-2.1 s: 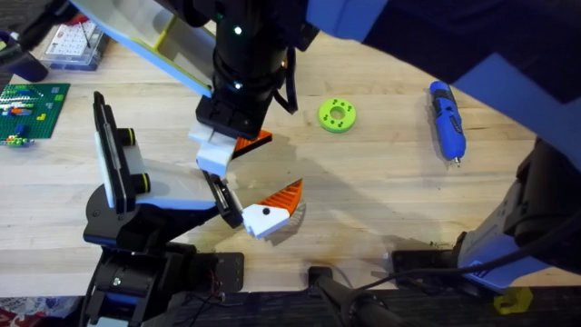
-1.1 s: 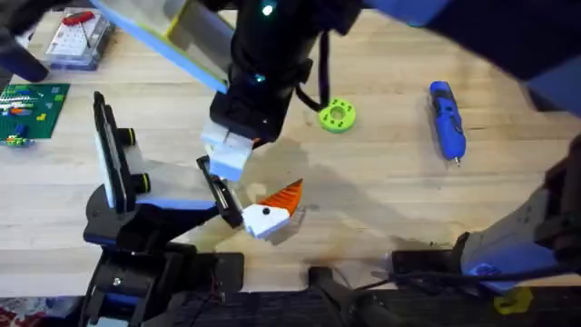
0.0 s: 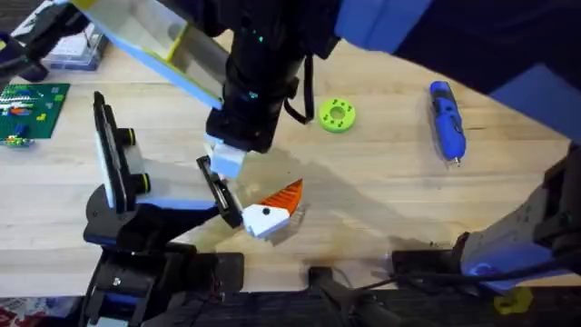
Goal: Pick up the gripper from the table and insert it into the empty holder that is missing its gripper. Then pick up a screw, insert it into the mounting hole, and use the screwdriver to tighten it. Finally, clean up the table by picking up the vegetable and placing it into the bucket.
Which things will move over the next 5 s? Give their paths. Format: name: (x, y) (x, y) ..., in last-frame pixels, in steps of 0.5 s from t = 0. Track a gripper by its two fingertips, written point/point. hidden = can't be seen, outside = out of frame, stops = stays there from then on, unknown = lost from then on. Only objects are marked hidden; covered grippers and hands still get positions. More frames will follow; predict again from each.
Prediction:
robot's right gripper: (232, 161)/(244, 131) (233, 151)/(238, 136) (233, 148)/(237, 139) (235, 143)/(235, 143) (232, 141)/(232, 141) (232, 139)/(232, 139) (229, 138)/(229, 138) (230, 138)/(230, 138) (232, 136)/(232, 136) stops

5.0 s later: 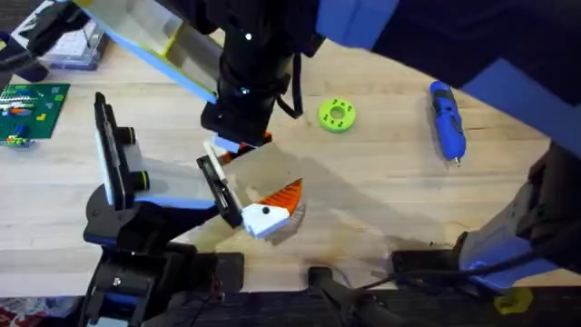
robot's right gripper: (235, 138)/(235, 138) (236, 139)/(236, 139) (235, 137)/(235, 137) (229, 137)/(229, 137) (233, 140)/(233, 140) (233, 140)/(233, 140) (232, 140)/(232, 140) (226, 157)/(247, 108) (222, 150)/(245, 101) (245, 117)/(274, 69) (287, 127)/(322, 84)

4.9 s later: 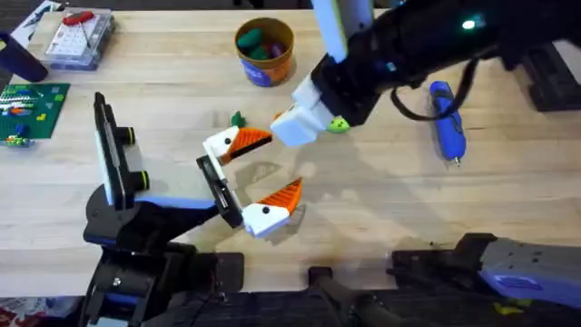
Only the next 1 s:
small black screw: (228, 141) (228, 141) (240, 163)
robot's left gripper: (277, 141)/(305, 181) (277, 141)/(305, 181) (290, 160)/(290, 160)
robot's right gripper: (283, 123)/(319, 81) (310, 155)/(338, 110) (314, 159)/(342, 114)

